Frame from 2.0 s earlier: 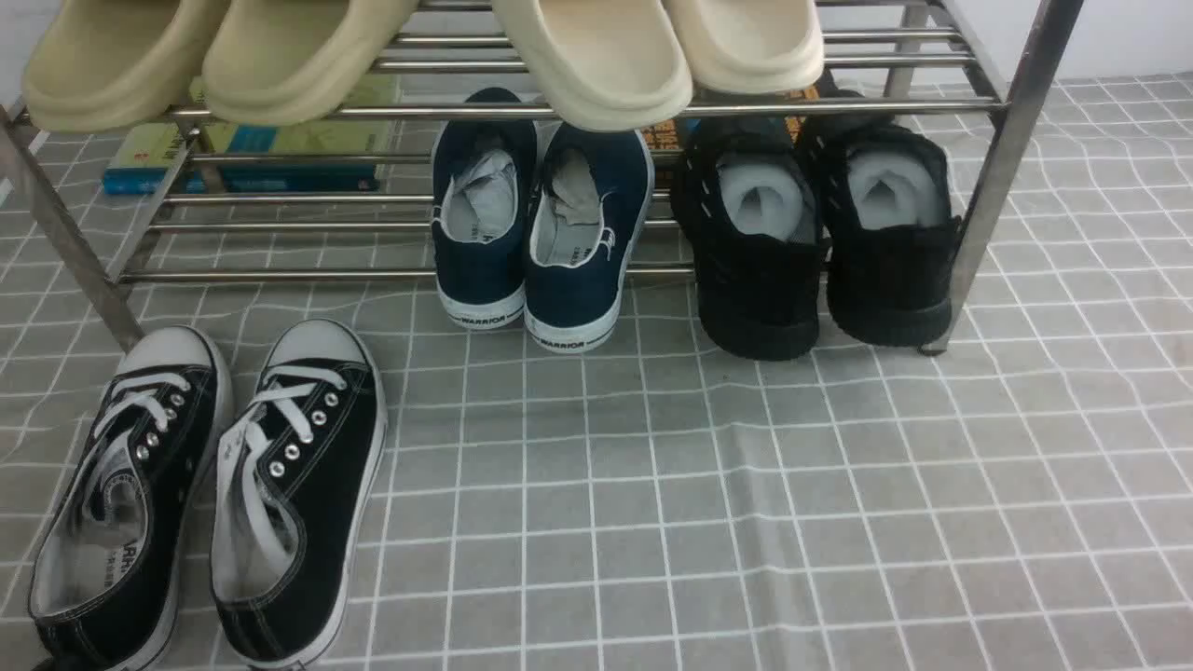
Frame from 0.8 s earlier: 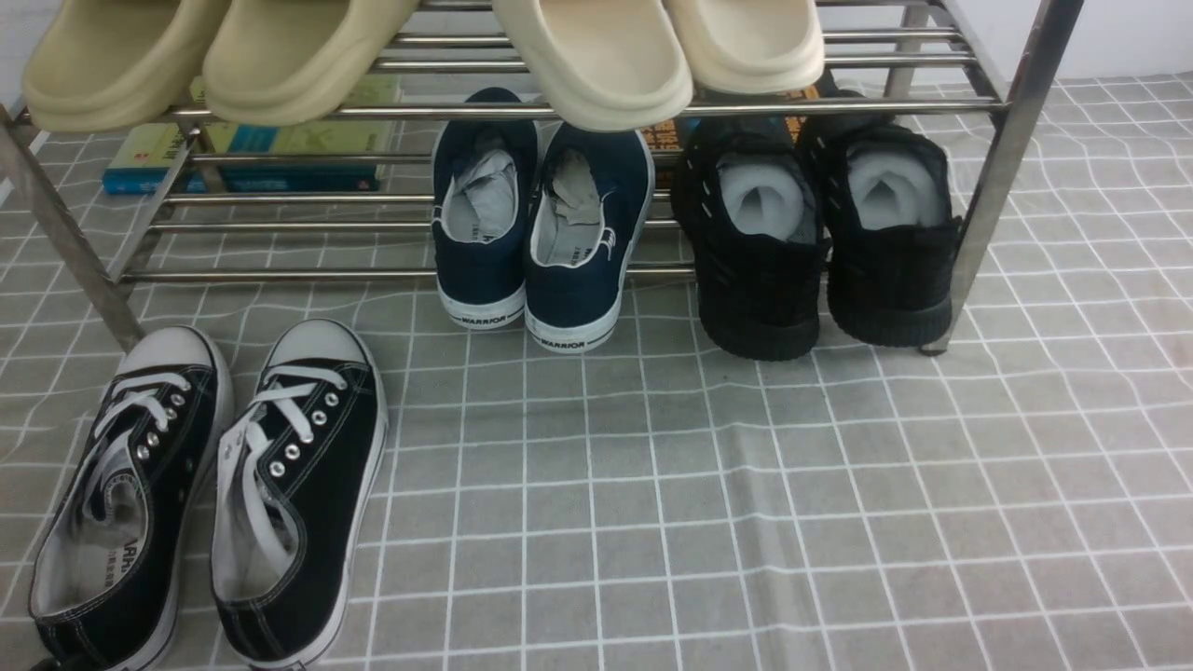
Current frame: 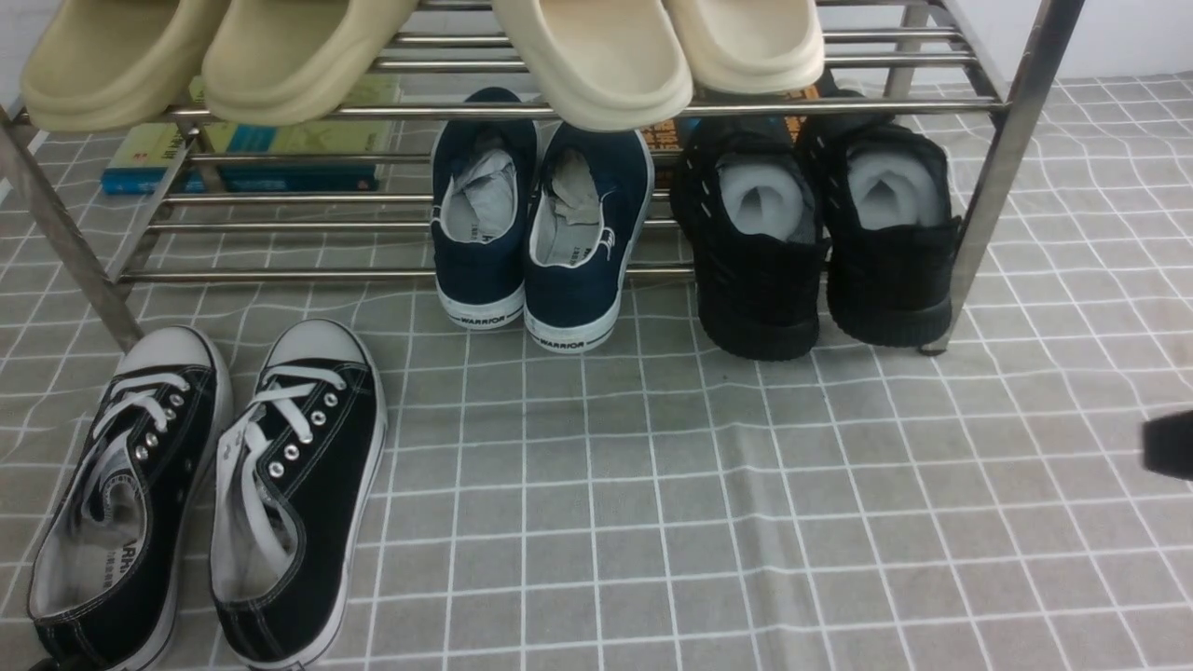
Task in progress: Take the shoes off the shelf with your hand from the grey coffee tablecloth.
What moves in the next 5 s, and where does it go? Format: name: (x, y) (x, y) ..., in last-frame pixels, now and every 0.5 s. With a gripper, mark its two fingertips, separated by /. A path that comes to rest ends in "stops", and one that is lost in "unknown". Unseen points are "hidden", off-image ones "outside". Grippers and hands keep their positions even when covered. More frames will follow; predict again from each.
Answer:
black sneaker: (749, 231) (749, 231) (749, 258) (749, 286) (749, 313) (764, 429) (762, 473) stops
robot's right gripper: (1162, 444)/(1167, 444) (790, 318)/(809, 311) (735, 251)/(791, 219) (748, 273)/(754, 269) (737, 317)/(740, 316) (752, 500)/(755, 499) (721, 556)/(758, 538) (705, 316)/(786, 276) (820, 257)/(901, 232) (810, 273)/(873, 237) (833, 226)/(876, 201)

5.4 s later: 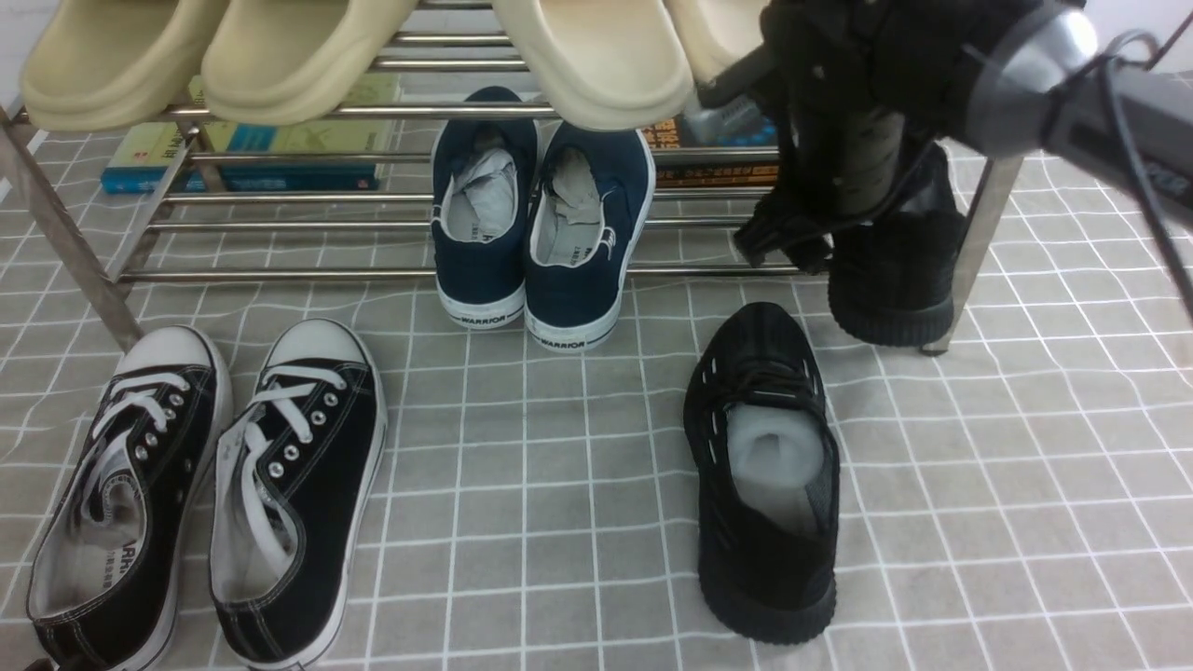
black sneaker: (882, 220) (886, 237) (918, 306) (939, 411) (926, 463) (913, 464) stops
robot's right gripper: (812, 256)/(873, 215) (838, 240)/(842, 237) (906, 304)/(911, 302) (988, 455)/(993, 453) (902, 466)/(914, 465) (907, 379)/(989, 357) outside (1146, 377)/(1147, 376) (1114, 459)/(1116, 458) outside outside

